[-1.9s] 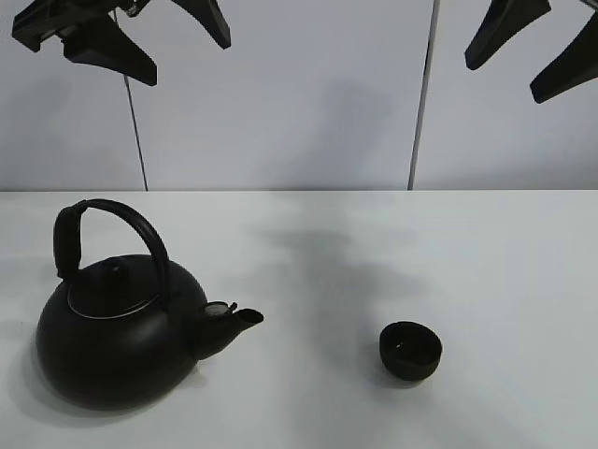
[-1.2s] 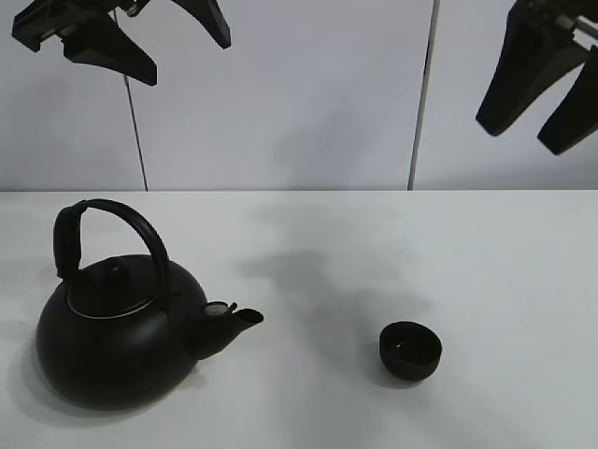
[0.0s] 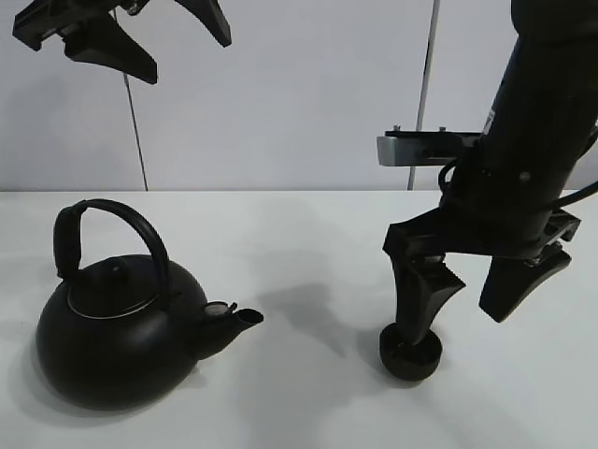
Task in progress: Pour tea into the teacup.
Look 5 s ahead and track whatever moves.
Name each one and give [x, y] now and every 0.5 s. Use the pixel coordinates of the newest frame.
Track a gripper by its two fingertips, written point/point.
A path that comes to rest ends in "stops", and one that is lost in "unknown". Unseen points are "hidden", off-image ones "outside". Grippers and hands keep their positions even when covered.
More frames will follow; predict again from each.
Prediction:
small black teacup: [410, 351] [410, 351] [410, 351] [410, 351] [410, 351] [410, 351] [404, 319] [389, 296] [341, 309] [307, 340] [294, 338]
right gripper: [411, 342]/[494, 319] [403, 346]/[487, 321] [394, 350]/[480, 322] [387, 354]/[474, 325] [374, 355]/[459, 329] [380, 386]/[462, 359] [377, 352]/[440, 328] [366, 327]/[409, 303] [327, 347]/[353, 311] [296, 382]/[319, 337] [280, 378]/[308, 335]

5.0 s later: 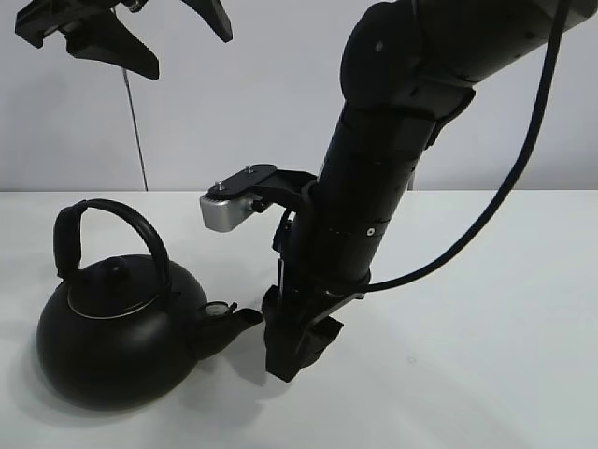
small black teacup: [294, 338] [295, 341] [296, 344] [299, 354] [300, 356] [302, 354] [304, 352] [302, 355] stops
right gripper: [280, 378]/[308, 335] [278, 380]/[310, 338] [276, 382]/[312, 342] [277, 391]/[317, 351] [278, 393]/[318, 353] [280, 391]/[320, 351] [283, 389]/[321, 349] [281, 392]/[321, 351] [277, 390]/[322, 345] [314, 334]/[365, 301] [381, 246]/[437, 238]

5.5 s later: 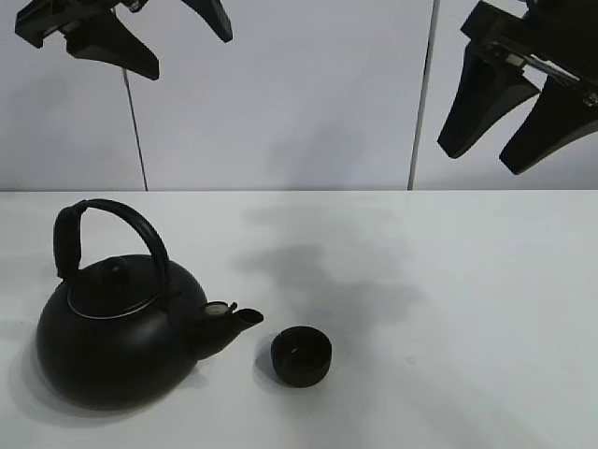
left gripper: [156, 78]/[229, 40] [156, 78]/[229, 40] [156, 78]/[229, 40] [151, 79]/[224, 52] [120, 114]/[164, 96] [84, 158]/[91, 147] [71, 208]/[57, 202] [91, 233]/[71, 228] [99, 250]/[76, 244] [112, 228]/[90, 222] [104, 236]/[83, 230]

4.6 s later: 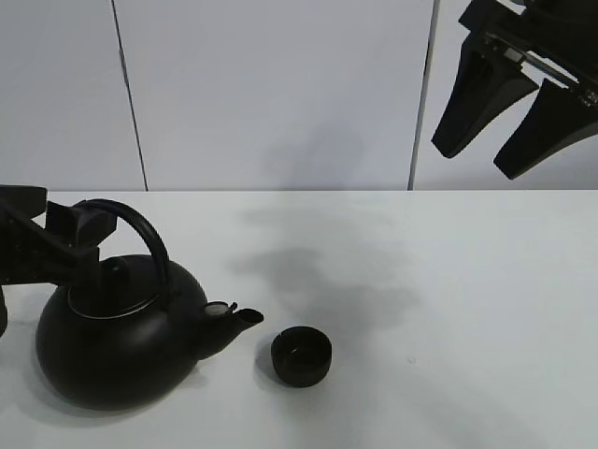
black teapot: [129, 318] [129, 318] [136, 307] [153, 279] [168, 246] [179, 242] [190, 257] [189, 248] [188, 256] [186, 264] [185, 269]
left gripper: [114, 224]/[92, 219] [102, 238]/[82, 232] [100, 236]/[82, 230] [113, 212]/[95, 205] [122, 185]/[104, 179] [133, 182]/[116, 176] [154, 191]/[136, 183] [144, 190]/[127, 183] [151, 193]/[133, 185] [158, 196]/[140, 188] [164, 197]/[146, 189]

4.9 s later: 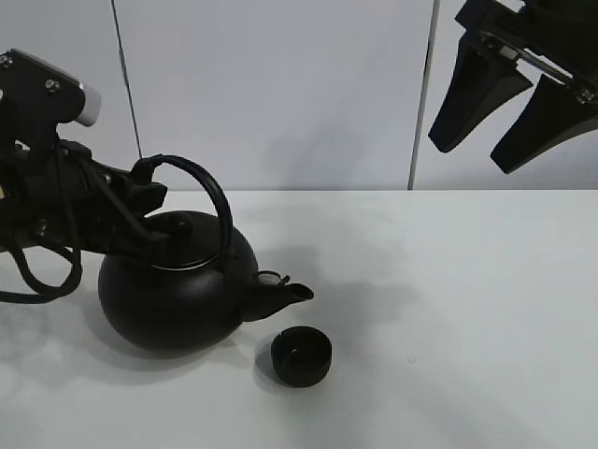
black teapot: [185, 270] [186, 264] [187, 258] [186, 253] [180, 254] [177, 255] [177, 255] [187, 254] [207, 245] [178, 272] [147, 306]
left gripper: [163, 198]/[146, 190] [167, 193]/[149, 184] [170, 187]/[153, 179] [174, 183]/[157, 175] [175, 184]/[158, 175] [175, 184]/[158, 175] [175, 184]/[158, 175] [175, 182]/[158, 173] [175, 180]/[157, 173] [137, 208]/[118, 201] [106, 238]/[86, 232]

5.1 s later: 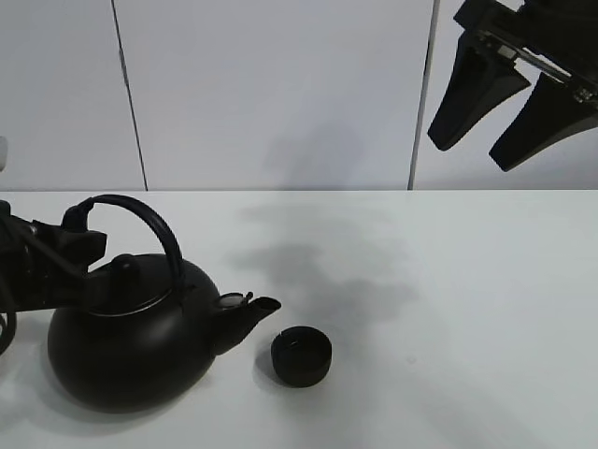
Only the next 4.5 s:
black teapot: [141, 317] [129, 324] stops
left gripper: [104, 246]/[84, 239] [94, 249]/[73, 242] [92, 240]/[68, 232] [66, 266]/[27, 249] [39, 129]/[16, 125] [143, 7]/[118, 4] [148, 53]/[165, 35] [153, 99]/[212, 66] [157, 120]/[234, 79] [159, 121]/[235, 79]

